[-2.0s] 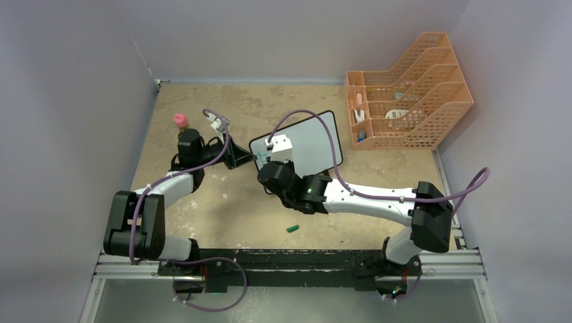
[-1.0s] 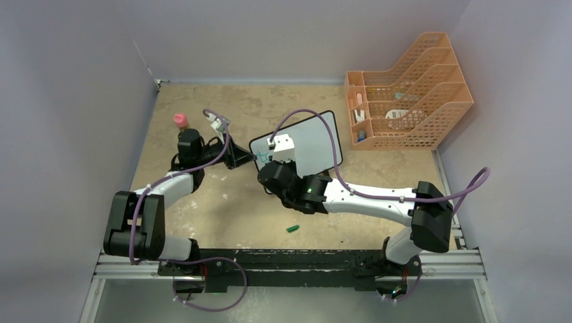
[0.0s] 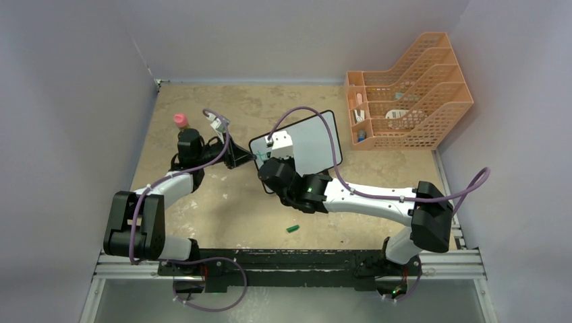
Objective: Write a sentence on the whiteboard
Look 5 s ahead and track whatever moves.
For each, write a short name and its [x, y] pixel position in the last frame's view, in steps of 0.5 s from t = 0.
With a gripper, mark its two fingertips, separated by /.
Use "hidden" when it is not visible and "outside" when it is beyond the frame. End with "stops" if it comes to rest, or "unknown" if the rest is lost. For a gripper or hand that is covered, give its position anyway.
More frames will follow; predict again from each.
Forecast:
green whiteboard marker: [270, 155] [269, 153] [269, 153] [270, 153] [281, 150] stops

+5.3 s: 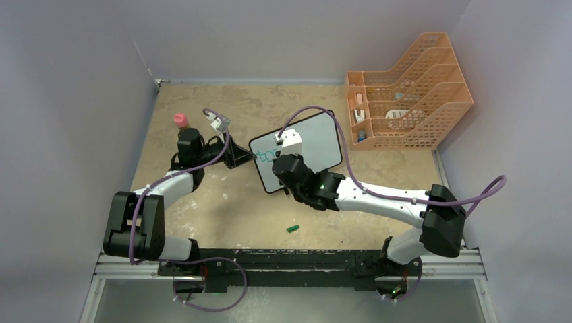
green whiteboard marker: [279, 154] [282, 152] [285, 147] [283, 143] [281, 143] [280, 143] [281, 144] [284, 147] stops
robot's right gripper: [281, 163]/[284, 163] [285, 161]/[287, 160] [285, 154]/[287, 154] [281, 147]/[283, 147] [279, 147]/[282, 146] [279, 148]/[282, 147] [281, 151]/[283, 150] [284, 155]/[286, 154] [285, 157]/[287, 156] stops

